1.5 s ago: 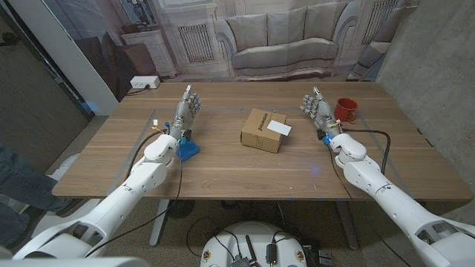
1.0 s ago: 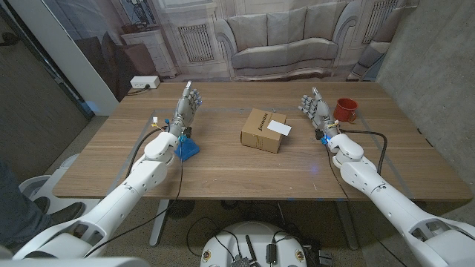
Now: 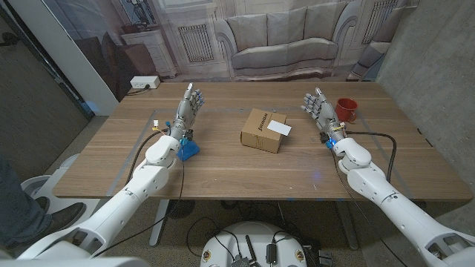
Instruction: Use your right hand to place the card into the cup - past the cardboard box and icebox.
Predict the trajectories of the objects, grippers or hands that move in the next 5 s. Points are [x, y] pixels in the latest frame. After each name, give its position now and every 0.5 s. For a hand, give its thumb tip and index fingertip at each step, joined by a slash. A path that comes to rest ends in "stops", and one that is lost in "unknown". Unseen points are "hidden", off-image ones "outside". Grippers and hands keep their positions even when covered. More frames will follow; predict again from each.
right robot hand: [317, 88]/[307, 95] [320, 91]/[310, 97] [323, 94]/[312, 98] [327, 97]/[315, 100] [330, 100]/[319, 103] [334, 103]/[322, 106] [338, 106]/[326, 107] [340, 108]/[329, 108] [338, 110]/[331, 108] [337, 112]/[332, 107] [335, 113]/[333, 106]

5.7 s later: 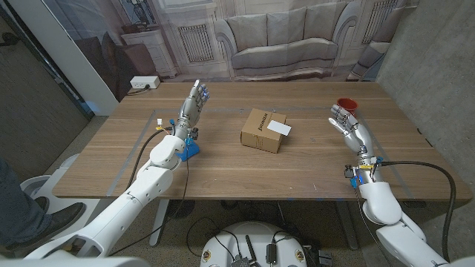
right robot hand: [330, 119]/[333, 106] [327, 120]/[332, 105] [324, 122]/[330, 106] [320, 124]/[327, 106] [316, 127]/[322, 108] [312, 130]/[318, 110] [309, 132]/[314, 112] [307, 133]/[310, 113] [304, 135]/[305, 116] [301, 137]/[301, 119] [299, 138]/[298, 122]

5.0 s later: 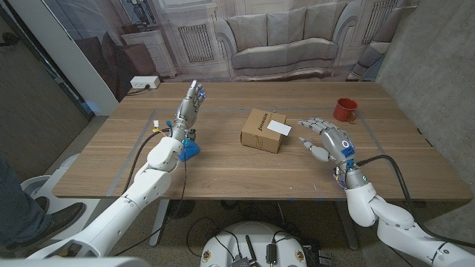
right robot hand: [299, 138]/[298, 122] [298, 139]/[295, 123] [295, 139]/[292, 125] [294, 140]/[291, 126] [294, 140]/[290, 126] [292, 139]/[288, 126] [290, 138]/[286, 126] [287, 138]/[284, 126] stops

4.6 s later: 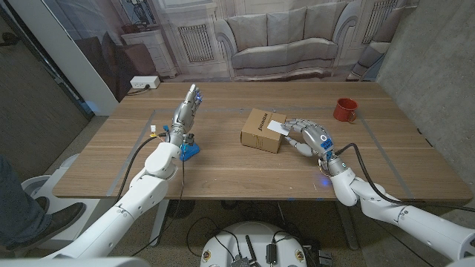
right robot hand: [285, 137]/[281, 126] [285, 136]/[281, 125] [284, 135]/[279, 125] [285, 133]/[279, 125] [285, 131]/[279, 125] [285, 130]/[279, 125] [285, 129]/[279, 126] [285, 129]/[279, 126] [285, 127]/[280, 125] [286, 125]/[281, 122] [287, 122]/[281, 120]

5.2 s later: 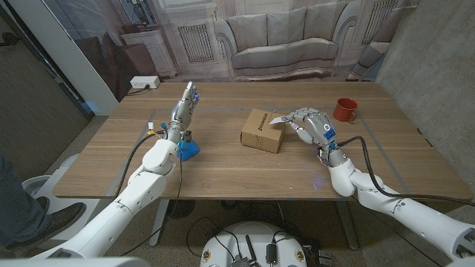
white card: [280, 119] [281, 115] [283, 112] [287, 107] [290, 102] [293, 98] [295, 93] [298, 90] [301, 88] [306, 86] [312, 84]
right robot hand: [287, 121]/[281, 119] [288, 116]/[282, 113] [290, 112]/[284, 111] [295, 107]/[290, 105] [298, 102]/[293, 100] [300, 98]/[295, 95] [303, 93]/[298, 91] [305, 90]/[300, 88] [308, 88]/[304, 85] [315, 85]/[310, 83] [320, 83]/[316, 81]

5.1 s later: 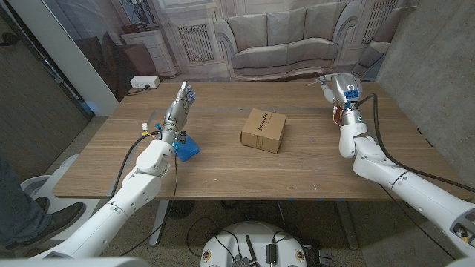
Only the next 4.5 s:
white card: [314, 83] [319, 82] [325, 82] [332, 83] [338, 86] [344, 89] [348, 92] [350, 95] stops
right robot hand: [321, 82]/[317, 80] [326, 81]/[321, 79] [332, 81]/[327, 79] [339, 82]/[334, 80] [344, 84]/[341, 82] [350, 87]/[348, 85] [354, 90]/[351, 88] [356, 92]/[354, 91] stops

